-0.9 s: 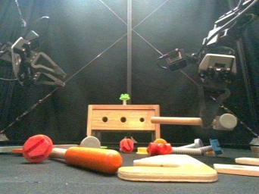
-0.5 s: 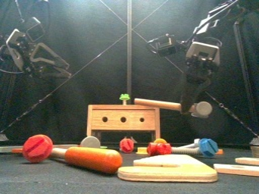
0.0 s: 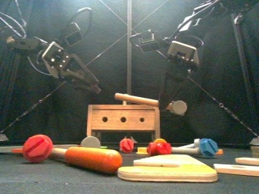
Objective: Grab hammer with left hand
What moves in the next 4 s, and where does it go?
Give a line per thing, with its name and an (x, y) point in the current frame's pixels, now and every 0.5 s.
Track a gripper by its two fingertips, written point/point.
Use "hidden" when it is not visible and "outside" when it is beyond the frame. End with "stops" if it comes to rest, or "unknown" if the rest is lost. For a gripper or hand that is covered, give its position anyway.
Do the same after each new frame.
wooden toy hammer: (155, 103) (147, 108) (148, 109) (149, 110) (149, 111) (149, 111) (150, 112) (150, 113) (148, 115)
left gripper: (98, 83)/(100, 92) (113, 100)/(110, 107) (117, 103)/(114, 108) (121, 105)/(118, 109) (122, 107)/(120, 110) stops
right gripper: (162, 110)/(166, 109) (156, 115)/(160, 113) (157, 116)/(160, 114) (157, 117)/(161, 115) (157, 117)/(161, 115) (157, 117)/(160, 115) (157, 118)/(163, 117) (160, 118)/(166, 117) (162, 115)/(169, 115)

